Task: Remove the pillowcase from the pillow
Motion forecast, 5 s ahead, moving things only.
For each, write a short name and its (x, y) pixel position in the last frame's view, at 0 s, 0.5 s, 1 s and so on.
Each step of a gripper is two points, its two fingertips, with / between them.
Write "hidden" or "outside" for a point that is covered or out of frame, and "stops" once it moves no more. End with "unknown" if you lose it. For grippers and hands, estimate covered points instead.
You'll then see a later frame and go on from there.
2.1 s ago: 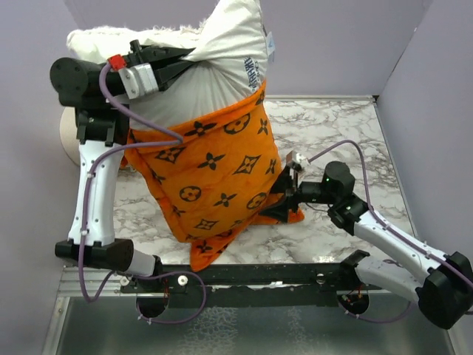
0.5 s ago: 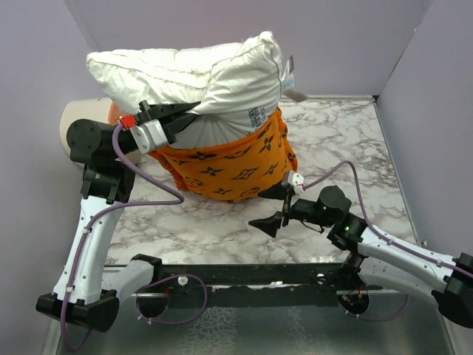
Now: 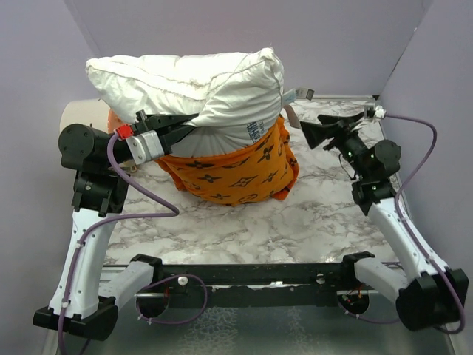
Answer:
white pillow: (205, 120) (205, 118) (205, 115) (209, 112) (213, 108) (208, 104) (206, 102) (206, 103) (206, 103) (209, 103) (209, 107)
orange patterned pillowcase: (233, 169) (233, 168) (233, 167) (233, 166) (230, 164) (226, 158) (224, 156) (224, 159) (223, 163) (222, 168) (222, 175)
robot's left gripper: (208, 116)/(209, 118) (208, 114)/(209, 116) (208, 108)/(209, 110) (204, 97)/(205, 99) (202, 70)/(203, 72) (198, 64)/(199, 65) (198, 67)/(199, 68) (198, 69)/(199, 71) (199, 68)/(200, 70) (208, 57)/(209, 59) (203, 64)/(204, 66)
robot's right gripper: (298, 123)/(316, 116) (283, 129)/(291, 124) (275, 131)/(276, 130) (280, 146)/(280, 146) (287, 159)/(287, 159) (291, 161)/(300, 155) (259, 127)/(268, 107) (231, 128)/(233, 116) (236, 138)/(236, 137) (246, 168)/(247, 167) (255, 146)/(266, 125)

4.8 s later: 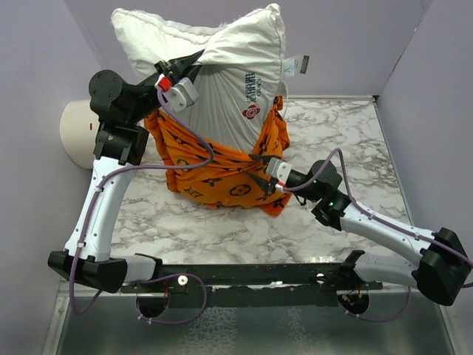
white pillow: (211, 102) (208, 114) (207, 119) (207, 120) (207, 121) (209, 126) (210, 117) (184, 93) (180, 96) (197, 98) (199, 96)
orange patterned pillowcase: (221, 170) (223, 184) (223, 188) (223, 189) (223, 189) (221, 191) (220, 183) (213, 149) (208, 146) (219, 155) (221, 155)
robot's left gripper: (206, 51)/(207, 53) (203, 72)/(204, 73) (204, 79)/(205, 81) (203, 81)/(204, 83) (203, 80)/(204, 82) (204, 80)/(205, 82) (210, 67)/(211, 69) (173, 1)/(174, 3) (184, 37)/(185, 39) (204, 44)/(206, 45) (211, 44)/(212, 46)
robot's right gripper: (242, 170)/(248, 156) (278, 111)/(291, 98) (272, 97)/(282, 92) (287, 79)/(300, 80) (261, 101)/(271, 100) (264, 128)/(266, 128) (276, 151)/(279, 151) (283, 80)/(300, 71) (212, 168)/(218, 142) (171, 168)/(169, 148) (159, 148)/(158, 131)

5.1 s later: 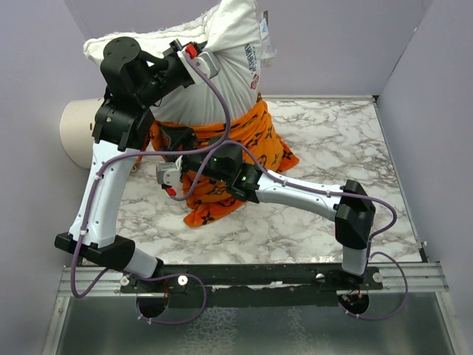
white pillow: (200, 96) (202, 96) (202, 96) (203, 96) (204, 96) (206, 96) (214, 95) (219, 91) (227, 89) (211, 96) (201, 100)
orange patterned pillowcase: (221, 155) (222, 155) (222, 155) (222, 156) (224, 159) (227, 162) (238, 164) (244, 164) (265, 157) (254, 148) (245, 142)
robot's left gripper: (212, 44)/(213, 46) (217, 45)/(218, 47) (219, 47)/(220, 48) (220, 46)/(221, 48) (221, 47)/(222, 49) (225, 46)/(226, 48) (238, 39)/(239, 41) (245, 33)/(245, 34) (247, 25)/(248, 27) (213, 21)/(214, 23) (180, 15)/(182, 16)
robot's right gripper: (160, 146)/(160, 129) (163, 144)/(163, 127) (166, 134)/(170, 115) (166, 142)/(169, 124) (167, 137)/(168, 129) (171, 148)/(172, 146) (196, 173)/(197, 172) (199, 178)/(201, 177) (206, 188)/(221, 171) (234, 206)/(255, 192) (245, 213)/(268, 201)

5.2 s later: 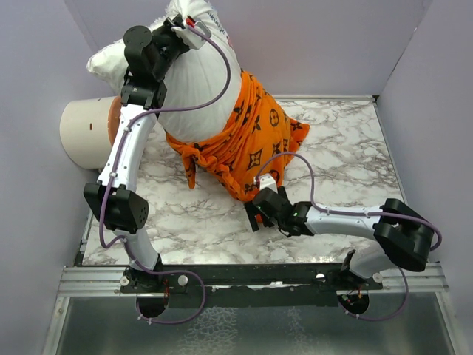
white pillow: (202, 98) (195, 93) (184, 87) (197, 109) (220, 138) (220, 138) (220, 138) (223, 135) (228, 135) (230, 137) (230, 141)
orange patterned pillowcase: (246, 141) (245, 135) (246, 125) (262, 132) (277, 149) (277, 149) (277, 149) (277, 147) (280, 146) (283, 152) (286, 161)
robot's left gripper: (181, 15)/(182, 16) (178, 15)/(179, 16) outside outside outside (148, 84)/(170, 95) (158, 112)/(178, 111) (176, 104)/(178, 104) (184, 105)/(185, 106) (178, 104)/(179, 105) (163, 91)/(185, 102)
robot's right gripper: (252, 218)/(275, 208) (255, 203)/(261, 201) (305, 181)/(306, 182) (336, 178)/(336, 179) (342, 191)/(344, 196) (348, 155)/(361, 175) (335, 111)/(347, 129) (314, 122)/(323, 140) (316, 122)/(316, 123) (358, 123)/(358, 124) (363, 141)/(363, 142)

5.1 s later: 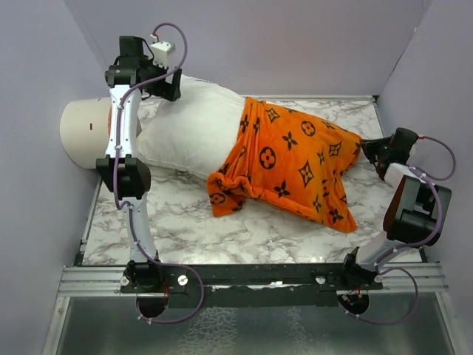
white pillow: (231, 142) (230, 142) (232, 137) (207, 121) (170, 106) (169, 103) (186, 106) (197, 122) (196, 130) (194, 125) (196, 138)
orange patterned pillowcase: (286, 163) (286, 163) (285, 162) (264, 153) (226, 147) (230, 132) (245, 145) (256, 169) (251, 179) (243, 181) (245, 183)
robot's left gripper: (158, 87)/(180, 96) (171, 100)/(189, 96) (196, 90)/(196, 90) (154, 58)/(155, 58) (106, 38)/(108, 39) (128, 47)/(129, 48) (161, 45)/(162, 46) (175, 64)/(175, 65) (163, 65)/(164, 66) (161, 42)/(162, 42) (161, 63)/(162, 63)
robot's right gripper: (363, 142)/(363, 143) (359, 140)/(359, 141) (338, 135)/(338, 136) (343, 141)/(344, 141) (368, 169)/(369, 170) (328, 140)/(338, 149) (309, 119)/(324, 127) (309, 130)/(326, 141) (304, 139)/(322, 150) (301, 153)/(320, 165) (297, 157)/(317, 168)

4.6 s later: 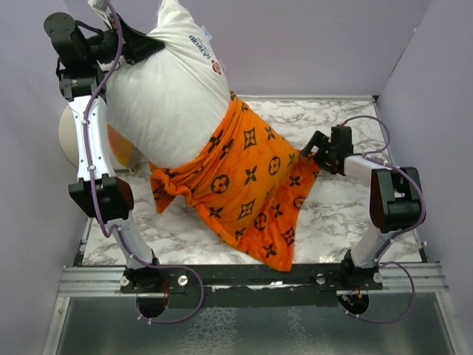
white pillow: (194, 124) (196, 138) (201, 142) (202, 142) (205, 141) (204, 139) (196, 129) (229, 138) (236, 141) stops
orange patterned pillowcase: (242, 181) (245, 184) (248, 186) (250, 185) (253, 185) (254, 183) (251, 175) (268, 170) (274, 164) stops
robot's left gripper: (161, 41)/(162, 42) (161, 63)/(162, 63) (162, 69)/(163, 70) (164, 69)/(165, 70) (163, 67)/(165, 68) (159, 64)/(160, 65) (150, 51)/(151, 52) outside (84, 8)/(126, 31) (144, 92)/(165, 99) (170, 114)/(179, 117)
robot's right gripper: (301, 153)/(320, 165) (297, 157)/(317, 168) (298, 166)/(320, 176) (289, 160)/(305, 166) (300, 166)/(301, 167) (320, 162)/(321, 162) (322, 167)/(323, 167) (341, 176)/(342, 177) (352, 178)/(353, 179) (353, 173)/(357, 178) (350, 167)/(362, 180)

